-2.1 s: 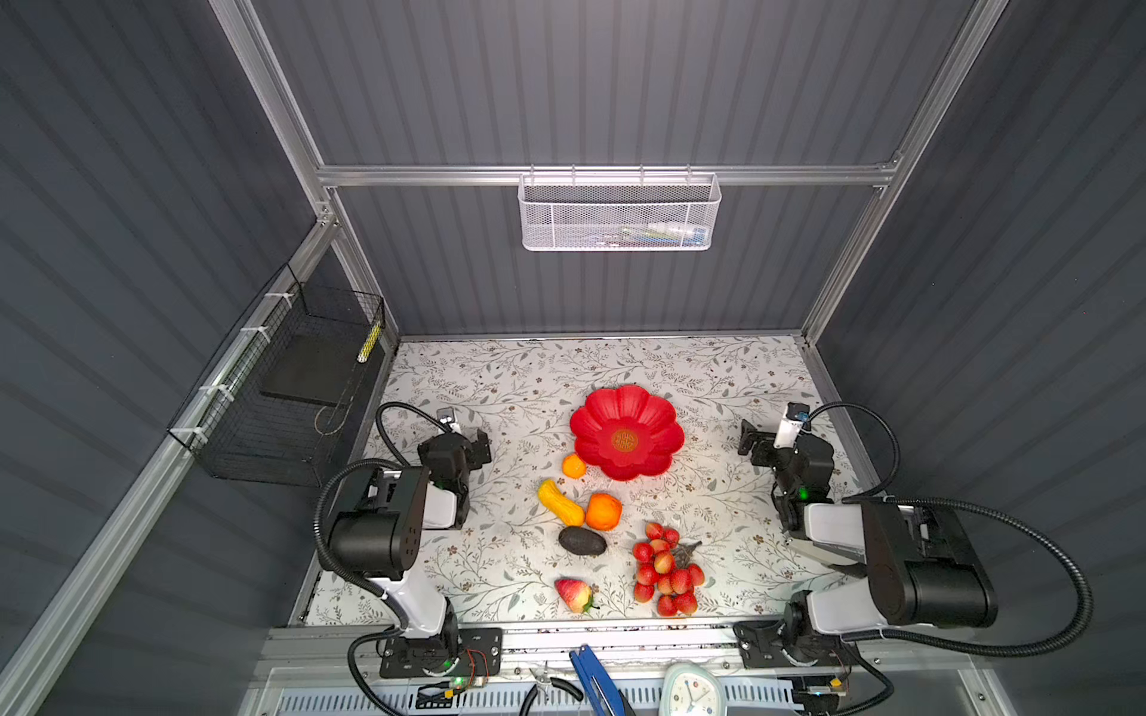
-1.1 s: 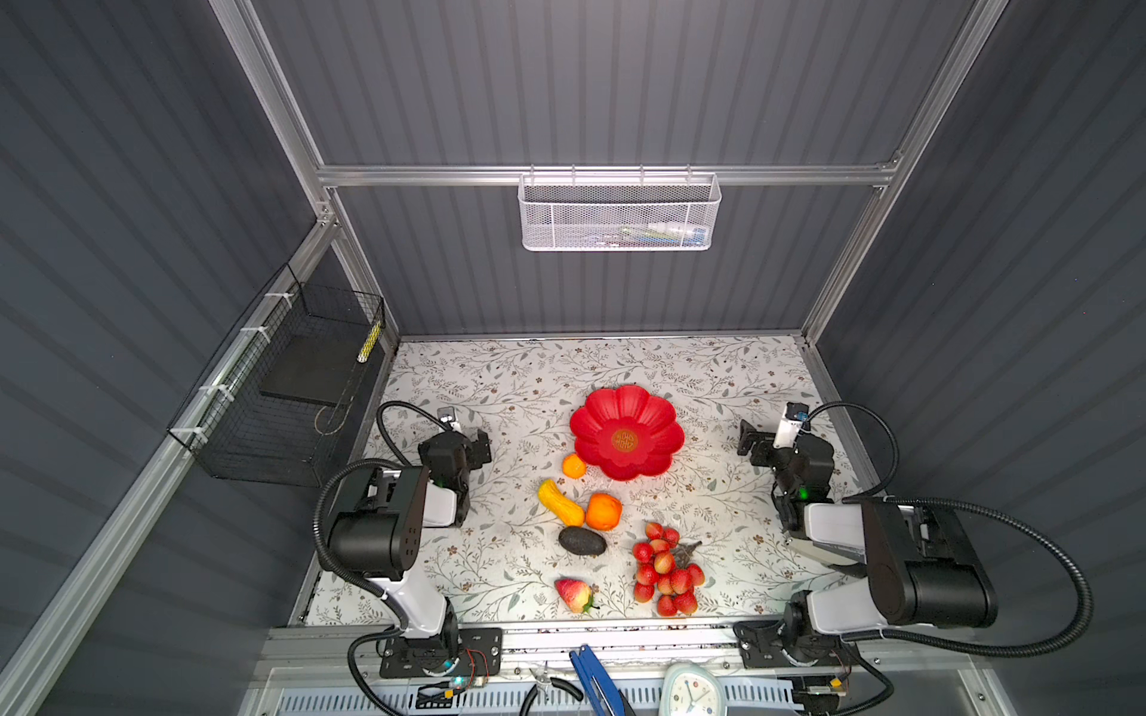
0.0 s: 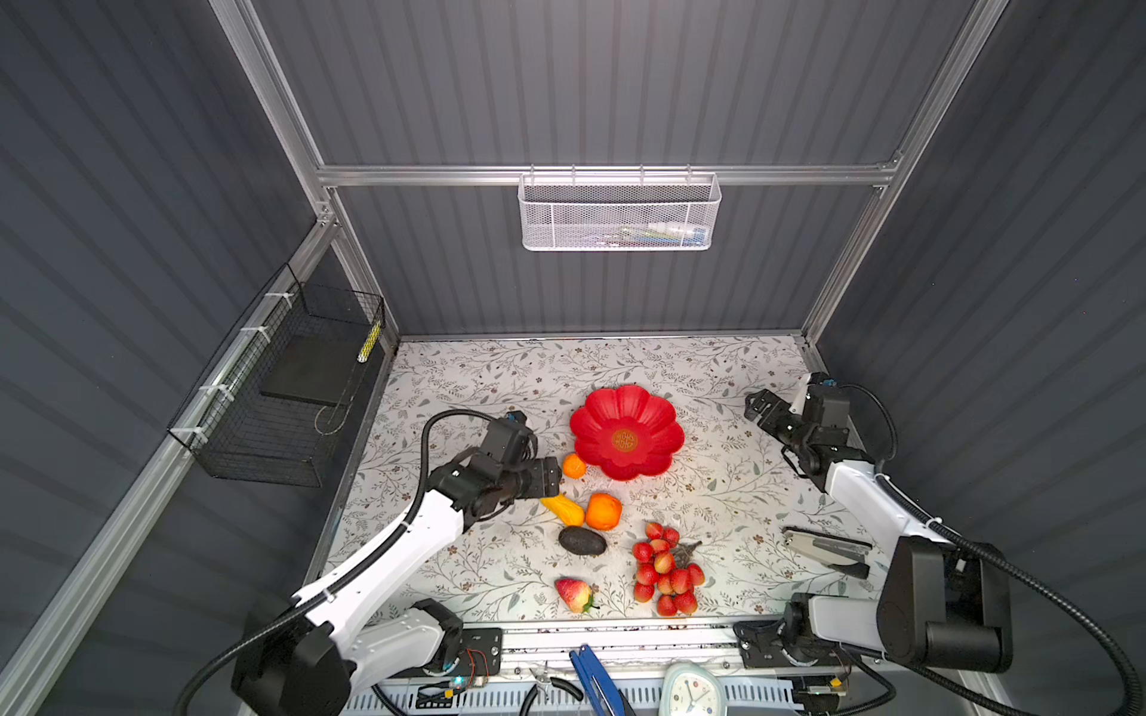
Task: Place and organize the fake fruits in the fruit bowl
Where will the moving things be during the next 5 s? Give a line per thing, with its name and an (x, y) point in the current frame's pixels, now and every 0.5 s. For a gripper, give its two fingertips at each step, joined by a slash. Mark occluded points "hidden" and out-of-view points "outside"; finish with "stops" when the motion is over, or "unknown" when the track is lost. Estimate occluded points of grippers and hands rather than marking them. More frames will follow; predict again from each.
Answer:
red and yellow strawberry: (577, 594) (577, 594) (577, 594) hidden hidden hidden (625, 425) stops
left gripper: (557, 490)/(557, 464) (577, 587)/(596, 550) (587, 605)/(600, 578) (600, 536)/(612, 513) (614, 467)/(625, 447) (624, 430)/(634, 410) (605, 422)/(610, 401) (552, 390)/(543, 369) (512, 444)/(496, 422) stops
right gripper: (747, 413)/(754, 392) (747, 412)/(754, 390) (747, 412)/(754, 390) (749, 414)/(755, 392) (751, 417)/(757, 394) (751, 422)/(757, 400) (721, 444)/(724, 421) (646, 485)/(646, 458) (598, 508)/(598, 480) (595, 521)/(589, 490) (595, 517)/(589, 490)

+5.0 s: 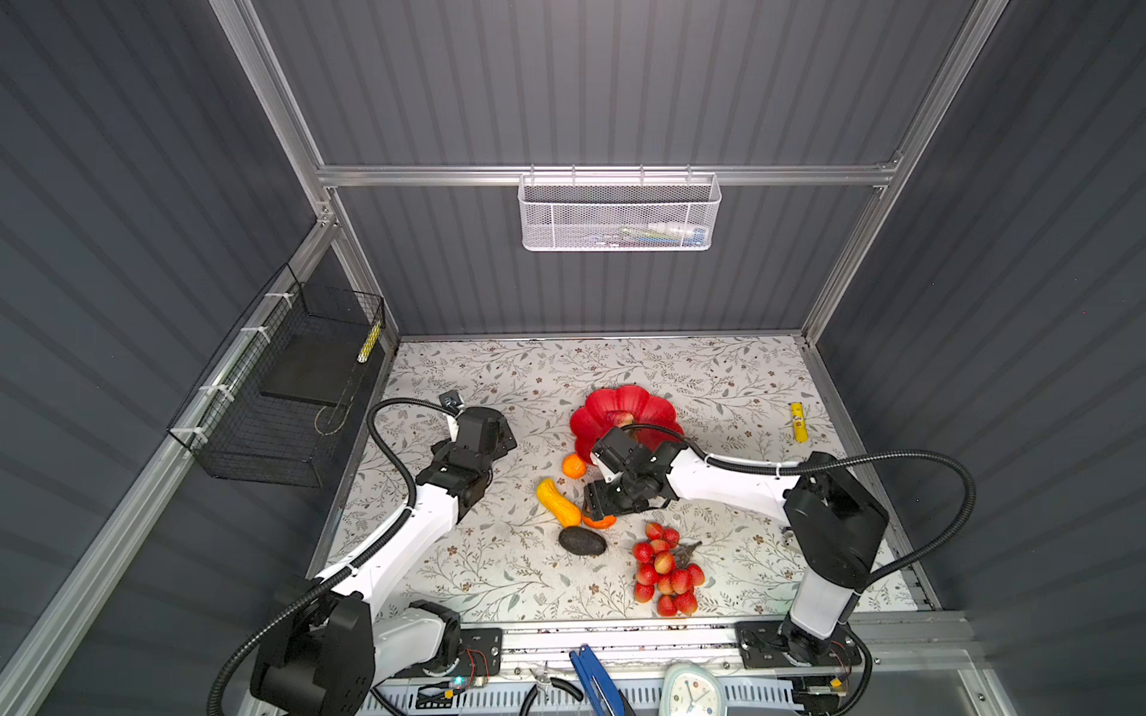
large orange: (600, 510) (620, 441) (616, 442) (611, 439) (619, 445) stops
small orange: (573, 465) (573, 465) (573, 465) (573, 465) hidden hidden hidden hidden hidden hidden (609, 421)
left gripper: (512, 444)/(496, 422) (521, 447)/(509, 421) (541, 460)/(537, 431) (561, 471)/(561, 442) (577, 483)/(585, 456) (576, 482)/(585, 456) (570, 476)/(579, 453) (569, 468)/(578, 443) (600, 428)/(610, 405) (579, 428)/(583, 404) (532, 426)/(526, 398)
right gripper: (595, 517)/(589, 490) (618, 455)/(616, 425) (611, 449)/(611, 421) (611, 435)/(612, 408) (653, 413)/(655, 387) (664, 414)/(664, 387) (664, 415)/(664, 390) (666, 415)/(666, 390) (674, 423)/(674, 397) (657, 458)/(649, 433) (617, 518)/(597, 494)

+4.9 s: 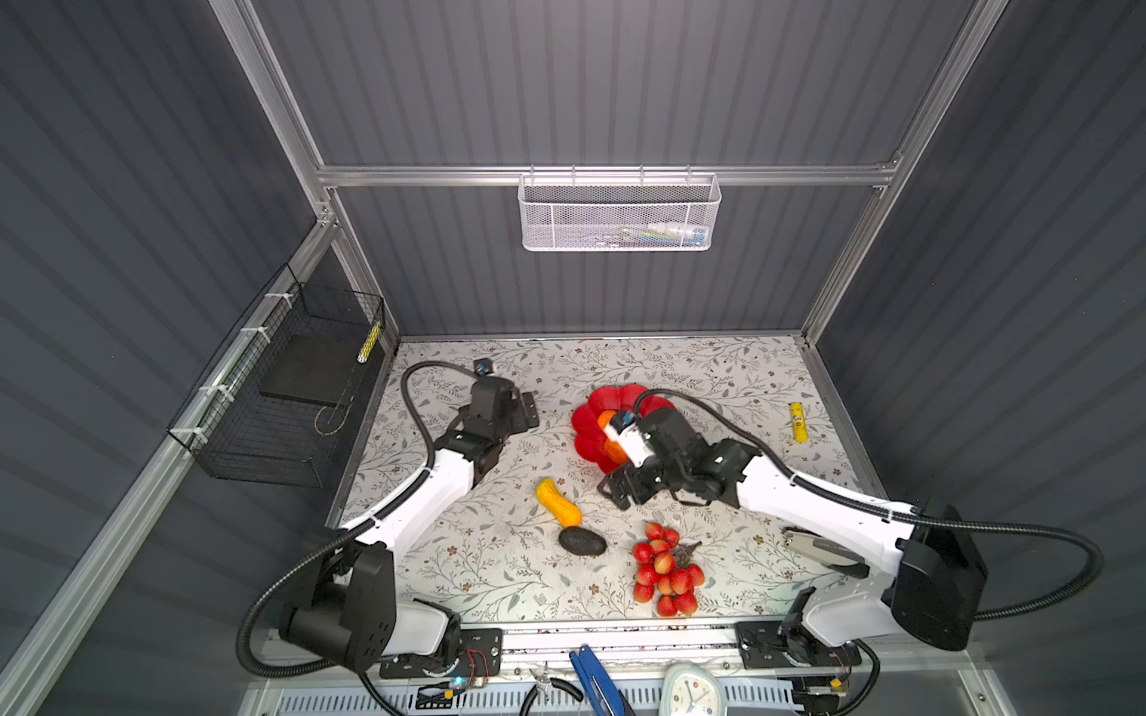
dark avocado: (582, 541) (582, 541) (582, 537) (597, 498) (643, 431) (644, 436) (643, 438) (643, 439) (643, 439) (643, 439) (654, 433)
long yellow fruit: (559, 503) (559, 503) (559, 503) (559, 501) (559, 501) (559, 501) (563, 504) (567, 505) (569, 503) (595, 410) (596, 431)
left gripper: (535, 422)/(530, 394) (513, 446)/(502, 418) (511, 449)/(498, 422) (515, 450)/(502, 423) (528, 465)/(522, 439) (541, 497)/(554, 472) (547, 500)/(566, 478) (553, 507)/(571, 489) (555, 501)/(576, 490) (584, 410)/(603, 405) (585, 426)/(609, 424)
right gripper: (621, 508)/(602, 485) (592, 562)/(576, 535) (588, 553)/(580, 524) (603, 516)/(594, 485) (645, 449)/(638, 416) (645, 449)/(642, 417) (654, 418)/(655, 389) (663, 423)/(665, 394) (670, 424)/(672, 396) (675, 424)/(677, 397) (682, 435)/(684, 406)

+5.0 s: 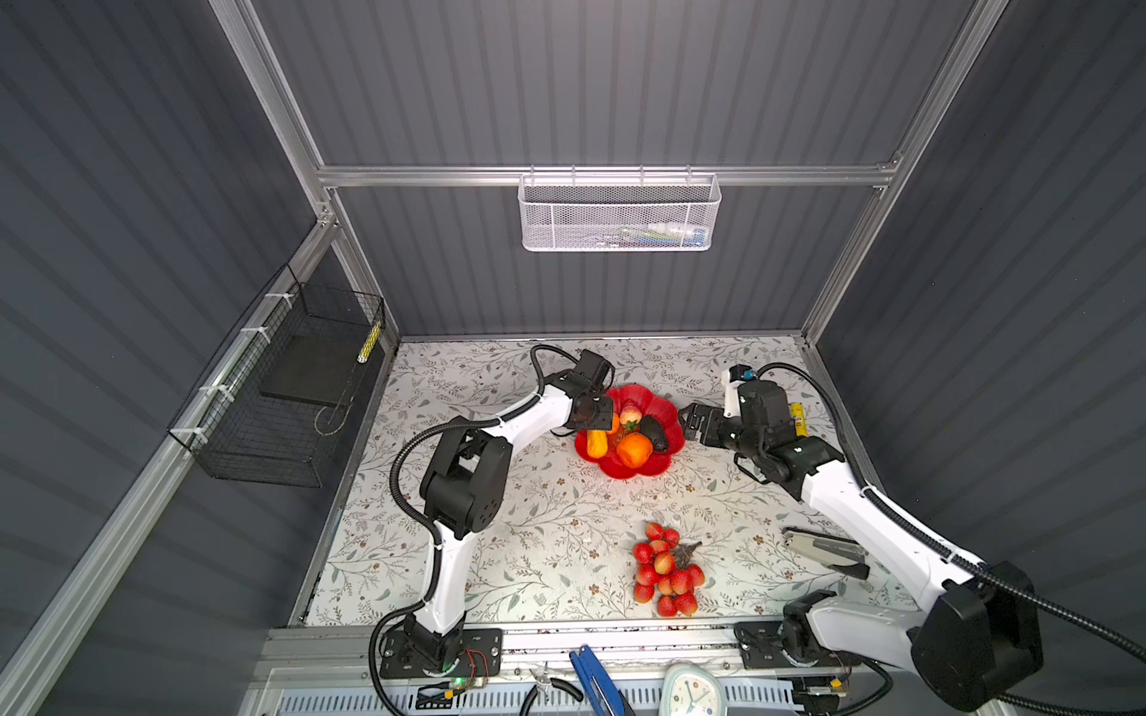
bunch of red berries: (666, 569) (666, 569) (666, 569) (652, 556) (650, 537) (655, 510) (653, 452) (646, 419) (634, 417) stops
left gripper: (585, 426)/(609, 424) (593, 408)/(614, 392) (552, 406)/(541, 378) (545, 408)/(533, 379) (540, 408)/(528, 379) (537, 408)/(524, 379) (533, 408)/(519, 378) (526, 412)/(512, 382) (521, 416)/(505, 389) (498, 429)/(453, 429) (487, 435)/(440, 438)
right gripper: (682, 435)/(684, 406) (686, 485)/(682, 458) (679, 589)/(668, 562) (665, 572)/(656, 549) (661, 552)/(654, 531) (665, 525)/(658, 506) (670, 461)/(665, 443) (650, 419)/(647, 403) (631, 421)/(629, 403) (689, 432)/(693, 401) (724, 449)/(731, 417)

